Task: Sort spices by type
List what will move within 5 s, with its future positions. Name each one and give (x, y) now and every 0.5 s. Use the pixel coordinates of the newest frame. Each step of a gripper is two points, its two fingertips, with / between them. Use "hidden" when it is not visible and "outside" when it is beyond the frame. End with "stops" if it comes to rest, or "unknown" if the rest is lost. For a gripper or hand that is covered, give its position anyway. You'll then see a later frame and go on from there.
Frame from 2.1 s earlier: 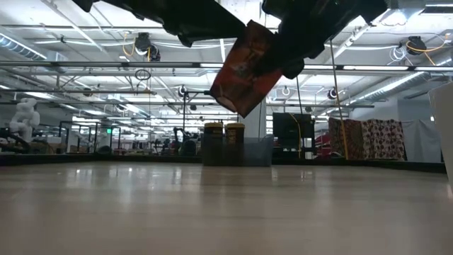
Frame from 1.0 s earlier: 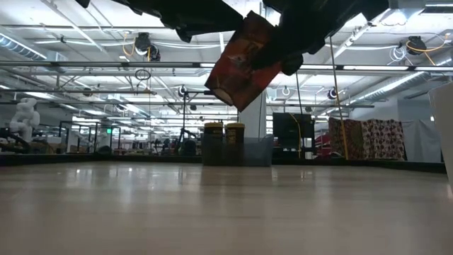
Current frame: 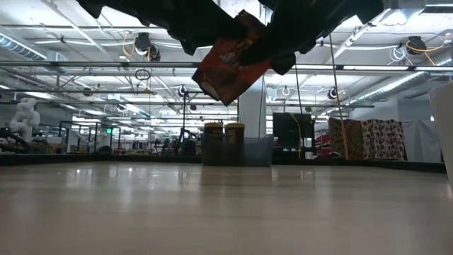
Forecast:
red spice pouch: (234, 59) (234, 60) (224, 42) hidden hidden hidden hidden hidden hidden hidden hidden
robot's left gripper: (246, 38)/(247, 34) (246, 37)/(246, 37) (245, 35)/(245, 35) outside outside outside outside outside outside outside outside
robot's right gripper: (243, 58)/(243, 58) (243, 58)/(243, 58) (259, 59)/(252, 71) (295, 70)/(282, 86) (281, 56)/(272, 76) (264, 33)/(257, 57) (256, 24)/(253, 52) (255, 25)/(252, 53) stops

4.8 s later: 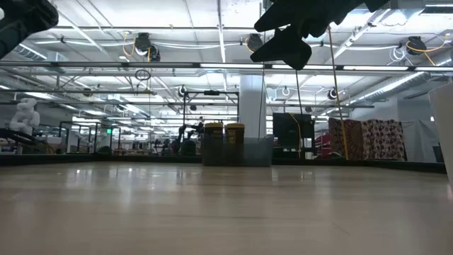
robot's right gripper: (257, 28)/(254, 55) (257, 28)/(254, 55) (257, 28)/(254, 55) (255, 32)/(252, 58) (254, 32)/(252, 58) (253, 33)/(252, 59) (254, 33)/(252, 59) (255, 34)/(251, 57) (275, 41)/(266, 49) (276, 25)/(272, 39) (283, 34)/(278, 49)

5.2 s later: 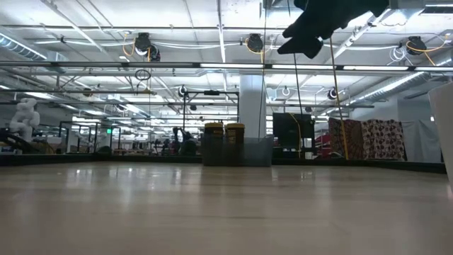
robot's right gripper: (283, 35)/(279, 50) (281, 41)/(275, 53) (281, 44)/(275, 55) (281, 46)/(276, 56) (284, 49)/(278, 58) (285, 50)/(278, 59) (285, 51)/(278, 60) (279, 57)/(273, 66) (277, 53)/(272, 62) (273, 49)/(268, 57) (274, 50)/(269, 59)

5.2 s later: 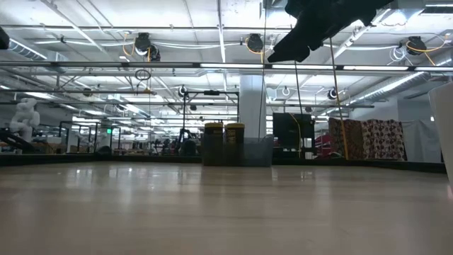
red spice pouch: hidden hidden hidden hidden hidden (4, 28) (3, 36) (2, 45) stops
robot's right gripper: (274, 50)/(269, 59) (277, 53)/(271, 61) (278, 54)/(272, 63) (276, 52)/(271, 61) (276, 52)/(270, 60) (275, 50)/(270, 59) (257, 2)/(257, 23) outside outside outside outside

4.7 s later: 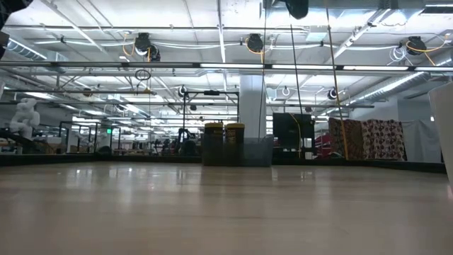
robot's right gripper: outside outside outside/(255, 1) outside/(254, 0) outside outside outside/(255, 1) outside/(255, 3) stops

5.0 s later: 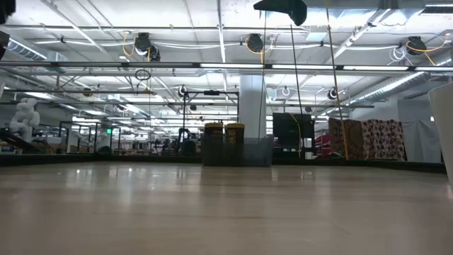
robot's left gripper: outside outside outside outside outside outside outside outside (134, 29)/(132, 22) (120, 34)/(117, 26) (121, 42)/(118, 35)
robot's right gripper: outside/(255, 5) outside/(255, 5) outside/(255, 5) outside/(255, 5) outside outside outside (282, 7)/(282, 7) (306, 44)/(306, 44) (317, 64)/(317, 64) (345, 61)/(345, 61)

